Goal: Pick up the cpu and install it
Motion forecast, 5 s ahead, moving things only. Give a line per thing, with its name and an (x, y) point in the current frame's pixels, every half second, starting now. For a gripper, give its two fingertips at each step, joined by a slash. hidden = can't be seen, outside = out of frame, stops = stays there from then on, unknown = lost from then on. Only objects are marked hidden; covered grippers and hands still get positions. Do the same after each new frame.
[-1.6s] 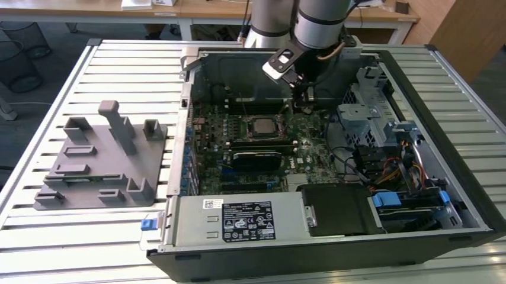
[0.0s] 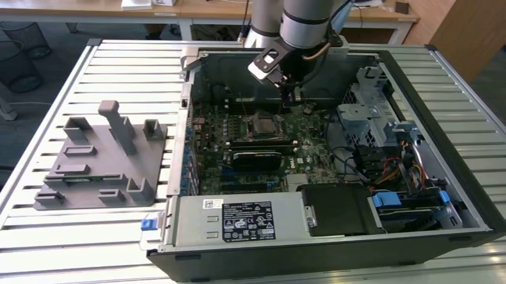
gripper: (283, 117)/(283, 116) (279, 117)/(279, 116) (272, 117)/(272, 117) (265, 119)/(265, 119) (262, 121)/(262, 120) (259, 123)/(259, 123) (255, 124)/(255, 124) (253, 126)/(253, 126) stops

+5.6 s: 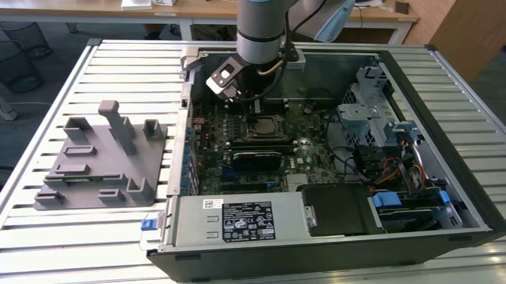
gripper: (251, 126)/(251, 126) (251, 127)/(251, 127) (253, 128)/(253, 127) (257, 127)/(257, 127) (259, 127)/(259, 127) (260, 127)/(259, 127) (260, 127)/(260, 127) (260, 126)/(260, 126) (260, 124)/(260, 123) (260, 120)/(260, 120) (261, 116)/(261, 116)

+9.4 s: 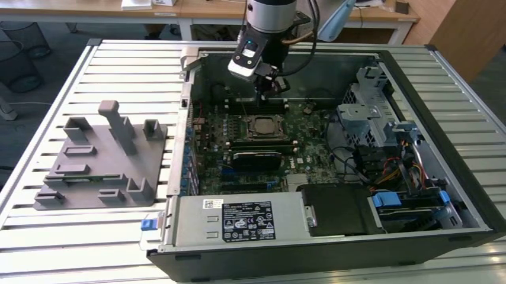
gripper: (261, 110)/(261, 110) (261, 110)/(261, 110) (261, 110)/(261, 110) (261, 111)/(261, 110) (261, 111)/(261, 111) (261, 111)/(261, 111) (261, 111)/(261, 111) (261, 111)/(261, 111) (257, 111)/(257, 111) (250, 111)/(250, 111) (249, 111)/(248, 111)

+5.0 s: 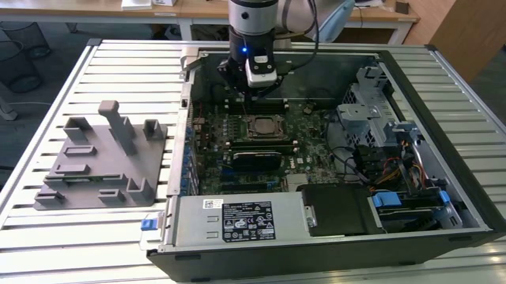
gripper: (249, 111)/(248, 111) (249, 112)/(248, 112) (249, 112)/(248, 112) (249, 112)/(248, 112) (247, 112)/(247, 112) (243, 112)/(243, 112) (240, 111)/(239, 111) (238, 110)/(237, 110) (236, 108)/(235, 108) (234, 106)/(234, 106) (234, 104)/(234, 104)

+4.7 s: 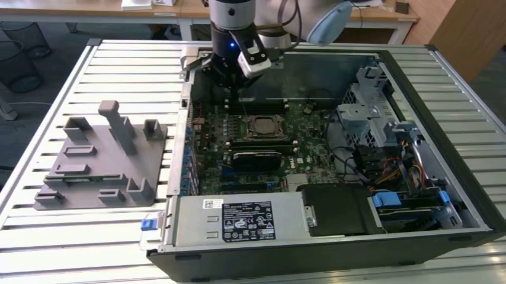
thin metal socket locking lever: (244, 108) (245, 108) (247, 107) (249, 107) (251, 107) (259, 110) stops
gripper: (234, 105)/(234, 105) (235, 104)/(234, 104) (240, 104)/(239, 104) (241, 104)/(241, 104) (248, 104)/(248, 104) (254, 104)/(253, 104) (256, 104)/(256, 104) (256, 104)/(256, 104) (257, 105)/(256, 105) (260, 106)/(260, 106) (264, 107)/(264, 107)

